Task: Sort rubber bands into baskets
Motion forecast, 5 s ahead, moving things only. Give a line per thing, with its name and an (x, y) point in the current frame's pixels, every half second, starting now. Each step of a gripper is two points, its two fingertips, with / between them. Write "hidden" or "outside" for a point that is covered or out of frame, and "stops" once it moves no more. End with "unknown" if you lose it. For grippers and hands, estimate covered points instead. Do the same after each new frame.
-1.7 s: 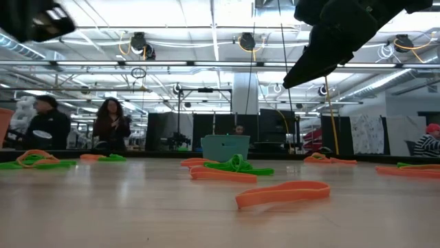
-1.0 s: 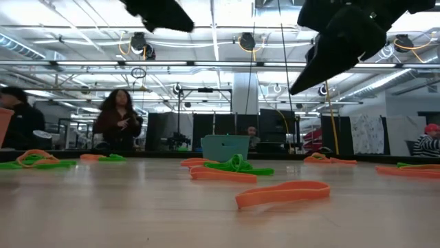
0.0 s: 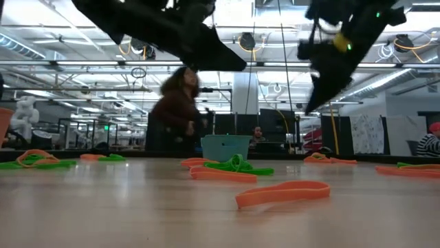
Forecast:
orange rubber band: (342, 161) (342, 161) (342, 161) (342, 160) (340, 153) (325, 126) (305, 92) (290, 86) (284, 89) (284, 90) (278, 92)
robot's left gripper: (244, 68)/(246, 66) (247, 86)/(248, 85) (246, 87)/(248, 86) (243, 93)/(245, 92) (243, 93)/(245, 92) (245, 89)/(247, 88) (265, 82)/(269, 76) (269, 83)/(276, 65) (269, 87)/(276, 69) (272, 79)/(273, 77) (272, 78)/(272, 78)
robot's right gripper: (307, 116)/(311, 115) (331, 136)/(339, 133) (336, 157)/(343, 153) (337, 165)/(342, 162) (341, 163)/(341, 163) (321, 126)/(321, 126) (292, 84)/(292, 84) (285, 83)/(285, 83) (276, 87)/(276, 87) (275, 86)/(275, 86) (279, 80)/(278, 84)

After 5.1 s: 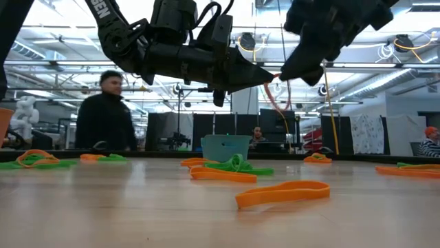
robot's left gripper: (272, 78)/(272, 78) (222, 42)/(222, 42) outside outside outside (56, 74)/(47, 67) (182, 99)/(180, 98) (199, 147)/(198, 148) (202, 156)/(201, 157) (201, 165)/(200, 166) (199, 170)/(198, 170)
robot's right gripper: (282, 71)/(280, 78) (312, 24)/(301, 42) (302, 32)/(291, 47) (297, 25)/(286, 39) (297, 25)/(285, 39) (287, 80)/(287, 81) (286, 97)/(287, 99) (285, 105)/(285, 106) (286, 111)/(286, 112) stops

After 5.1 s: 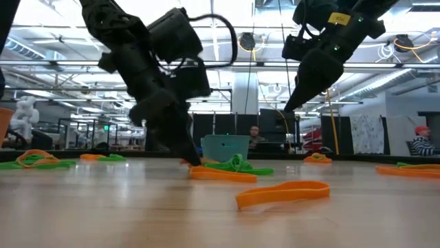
orange rubber band: (199, 162) (77, 101) hidden hidden hidden hidden hidden hidden hidden hidden hidden
orange rubber band: (223, 175) (223, 175) (223, 175) (223, 175) (223, 175) (223, 175) (223, 175) (223, 175) (222, 175) (221, 175) (205, 148)
robot's left gripper: (198, 164)/(198, 164) (137, 80)/(137, 79) outside outside outside outside (165, 86)/(156, 79) (215, 147)/(207, 150) (220, 172)/(212, 176) (213, 180)/(206, 183) (206, 150)/(206, 150)

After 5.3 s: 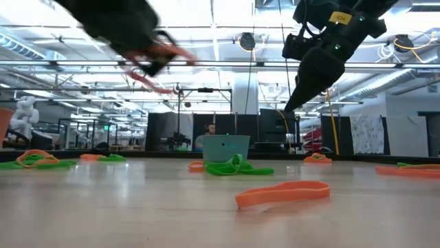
robot's left gripper: (153, 54)/(153, 54) outside outside outside (36, 81)/(26, 73) (53, 122)/(47, 124) (44, 134)/(40, 137) (50, 140)/(45, 141) (52, 151)/(39, 156) (46, 156)/(31, 161) (34, 157)/(34, 157)

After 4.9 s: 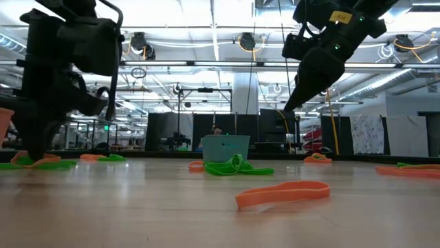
orange rubber band: (36, 159) (47, 149) (43, 103) hidden hidden hidden hidden hidden hidden hidden hidden
robot's left gripper: (36, 158)/(35, 158) (52, 140)/(52, 140) (41, 94)/(41, 94) outside outside outside outside (77, 96)/(73, 88) (157, 97)/(158, 94) (191, 71)/(191, 68) (183, 44)/(181, 37)
robot's right gripper: (286, 110)/(286, 111) (287, 110)/(286, 111) (287, 111)/(286, 111) (286, 109)/(285, 110) (287, 108)/(285, 109) (285, 107)/(284, 108) (284, 105)/(283, 107) (283, 105)/(282, 106) (280, 107)/(281, 107) (306, 132)/(311, 131) (307, 151)/(313, 149)

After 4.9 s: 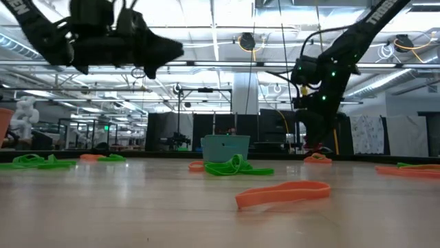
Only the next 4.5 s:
orange rubber band: (316, 158) (316, 158) (316, 159) (316, 159) (316, 158) (316, 158) (317, 158) (316, 157) (294, 121) (270, 75)
robot's left gripper: (185, 52)/(183, 46) (183, 32)/(180, 25) (184, 36)/(181, 29) (184, 37)/(181, 29) (184, 40)/(181, 32) (184, 40)/(181, 33) (184, 42)/(181, 35) (184, 43)/(181, 36) (184, 43)/(181, 36) (217, 57)/(217, 52)
robot's right gripper: (308, 148)/(314, 147) (306, 157)/(313, 155) (313, 160)/(321, 158) (313, 159)/(316, 158) (308, 155)/(314, 154) (301, 155)/(308, 154) (301, 162)/(308, 161) (311, 163)/(311, 162) (286, 123)/(286, 123) (266, 60)/(266, 60)

